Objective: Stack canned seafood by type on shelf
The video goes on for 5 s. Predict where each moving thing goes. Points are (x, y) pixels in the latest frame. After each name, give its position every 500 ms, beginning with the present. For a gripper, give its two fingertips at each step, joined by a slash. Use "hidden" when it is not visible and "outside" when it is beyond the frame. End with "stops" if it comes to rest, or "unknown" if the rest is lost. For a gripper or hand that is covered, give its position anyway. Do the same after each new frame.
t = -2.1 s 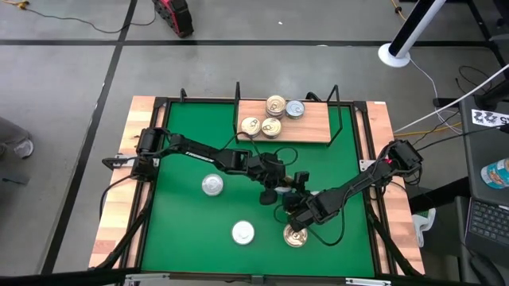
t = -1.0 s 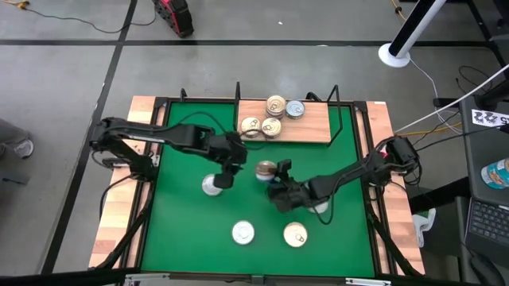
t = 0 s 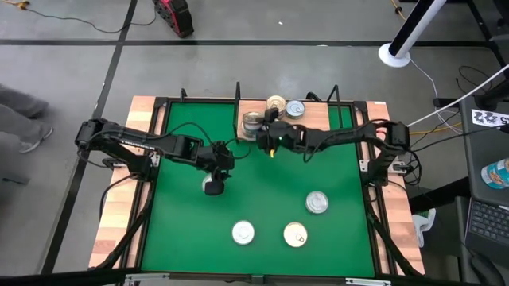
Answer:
robot's left gripper: (231, 170)/(231, 177) (234, 170)/(234, 177) (237, 169)/(236, 176) (237, 169)/(236, 176) (237, 169)/(236, 176) (237, 169)/(236, 176) (237, 169)/(236, 176) (237, 169)/(236, 176) (237, 169)/(236, 177) (240, 169)/(240, 176) (254, 171)/(253, 179)
robot's right gripper: (257, 129)/(257, 120) (256, 126)/(255, 118) (253, 125)/(253, 116) (254, 126)/(253, 116) (255, 126)/(254, 115) (256, 127)/(255, 116) (258, 128)/(255, 117) (261, 129)/(257, 118) (262, 126)/(258, 115) (269, 124)/(266, 112) (290, 152)/(288, 138)

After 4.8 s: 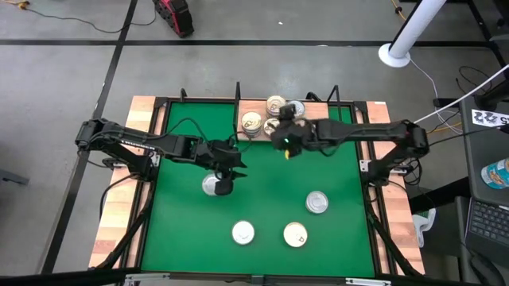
robot's left gripper: (246, 169)/(246, 176) (267, 183)/(265, 192) (277, 205)/(275, 213) (257, 208)/(256, 216) (227, 194)/(228, 201) (221, 187)/(223, 194) (220, 187)/(222, 194) (219, 188)/(221, 195) (218, 187)/(219, 191) stops
robot's right gripper: (280, 133)/(277, 119) (302, 188)/(300, 173) (307, 205)/(304, 189) (300, 206)/(298, 190) (287, 212)/(282, 197) (273, 202)/(267, 189) (266, 195)/(261, 182) (265, 197)/(260, 183) (259, 198)/(254, 185) (253, 193)/(248, 180) (253, 179)/(248, 167)

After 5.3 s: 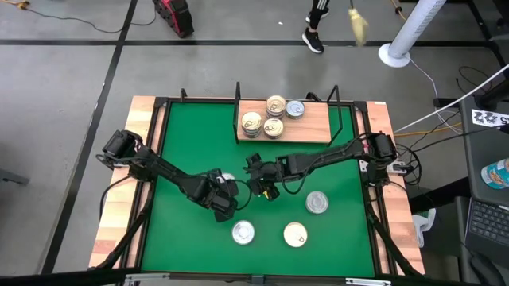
silver seafood can: (226, 184) (234, 187) (243, 188) (248, 188) (250, 189) (250, 189) (260, 182) (285, 160) (299, 136) (297, 131) (296, 126)
robot's left gripper: (229, 193)/(229, 193) (236, 195)/(236, 195) (243, 197)/(243, 197) (247, 194)/(247, 194) (249, 194)/(249, 194) (249, 194)/(250, 195) (246, 191)/(247, 197) (242, 180)/(242, 187) (242, 176)/(243, 182) stops
robot's right gripper: (253, 185)/(247, 173) (249, 193)/(244, 182) (251, 196)/(246, 185) (253, 196)/(247, 186) (252, 193)/(248, 182) (252, 191)/(250, 186) (263, 186)/(260, 179) (291, 164)/(290, 157) (303, 141)/(304, 135) (299, 132)/(300, 126) (298, 132)/(299, 124)

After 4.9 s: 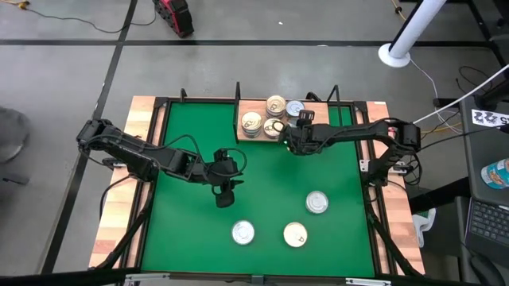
robot's left gripper: (243, 176)/(243, 182) (243, 176)/(243, 182) (243, 176)/(243, 182) (243, 176)/(243, 182) (240, 193)/(239, 200) (242, 231)/(240, 238) (239, 247)/(236, 253) (237, 239)/(234, 244) (235, 235)/(232, 240) (239, 228)/(236, 233) (242, 221)/(238, 226)
robot's right gripper: (298, 132)/(300, 125) (296, 137)/(297, 128) (299, 137)/(300, 126) (306, 139)/(308, 127) (306, 149)/(307, 136) (299, 173)/(300, 160) (274, 221)/(272, 206) (272, 229)/(269, 214) stops

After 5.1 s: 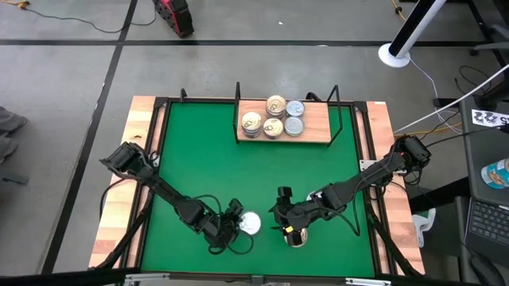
silver can with pink label: (249, 223) (248, 219) (249, 213) (253, 207) (256, 201) (260, 200) (262, 202) (265, 206) (266, 207) (266, 205) (270, 201)
robot's left gripper: (242, 221)/(238, 226) (241, 224)/(240, 225) (243, 223)/(243, 223) (250, 216)/(250, 216) (256, 209)/(256, 209) (260, 207)/(260, 207) (262, 208)/(262, 208) (265, 212)/(265, 212) (265, 212)/(265, 213) (264, 209)/(264, 215) (251, 198)/(250, 206)
robot's right gripper: (272, 228)/(269, 213) (270, 225)/(268, 210) (270, 225)/(268, 210) (267, 219)/(265, 205) (268, 215)/(265, 203) (268, 212)/(265, 201) (271, 212)/(266, 202) (271, 212)/(267, 201) (270, 211)/(268, 205) (270, 211)/(268, 205) (274, 208)/(271, 201)

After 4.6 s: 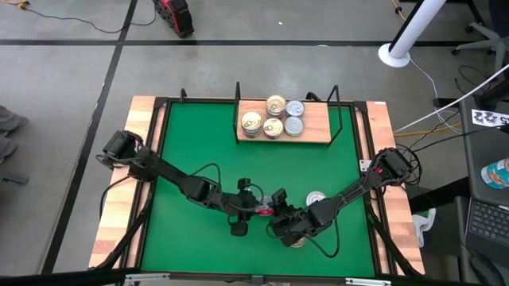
silver can with pink label: (266, 205) (271, 199) (297, 172) (305, 156) (309, 142) (313, 135) (315, 130) stops
robot's left gripper: (263, 206)/(262, 214) (249, 196)/(248, 205) stops
robot's right gripper: (270, 211)/(268, 205) (276, 205)/(274, 199) (299, 179)/(298, 173) (317, 159)/(318, 153) (311, 147)/(312, 141) (316, 139)/(317, 133) (315, 136)/(317, 129) (314, 135)/(316, 128) (314, 137)/(316, 128) (314, 139)/(316, 126) (314, 142)/(316, 129)

